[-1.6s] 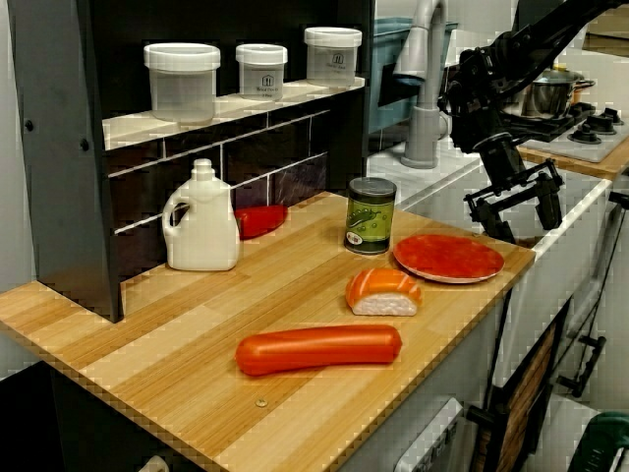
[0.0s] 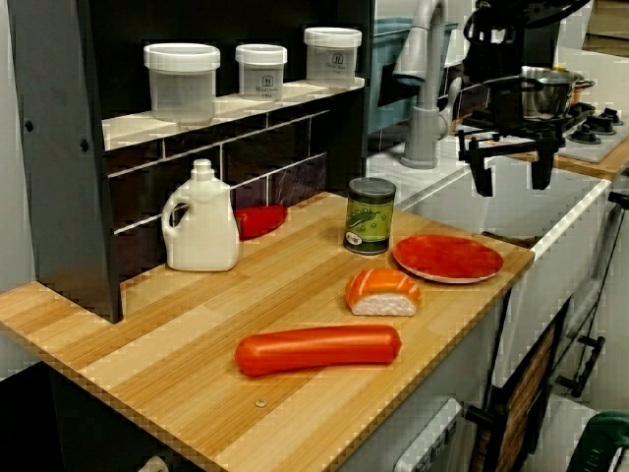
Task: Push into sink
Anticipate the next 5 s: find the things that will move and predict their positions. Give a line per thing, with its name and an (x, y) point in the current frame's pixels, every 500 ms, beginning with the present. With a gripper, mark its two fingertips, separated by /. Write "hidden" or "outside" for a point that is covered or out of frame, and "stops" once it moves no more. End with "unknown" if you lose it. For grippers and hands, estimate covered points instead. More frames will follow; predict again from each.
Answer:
toy salmon sushi: (383, 293) (383, 293) (383, 293) (383, 293) (383, 293) (383, 293) (383, 293) (389, 295) (400, 298) (408, 301) (408, 301)
black robot gripper: (486, 194)/(540, 187) (472, 196)/(529, 191) (459, 198)/(518, 196) (440, 205)/(501, 204) (400, 230)/(458, 228) (365, 244)/(421, 238) (333, 252)/(388, 240) (327, 262)/(382, 248) (337, 273)/(393, 261) (348, 280)/(405, 267) (359, 268)/(415, 250)

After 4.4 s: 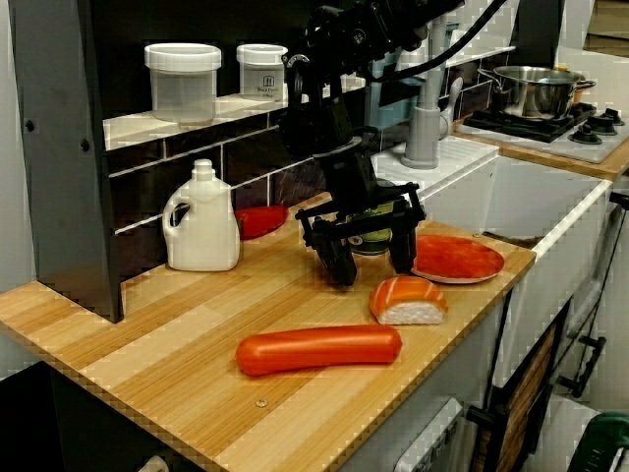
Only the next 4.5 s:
black robot gripper: (346, 282)/(403, 270) (357, 271)/(413, 253) (365, 262)/(421, 244) (368, 257)/(426, 245) (371, 252)/(431, 247) (341, 239)/(401, 233) (325, 232)/(385, 226) (345, 234)/(402, 227) (425, 230)/(476, 219) (489, 226)/(535, 212)

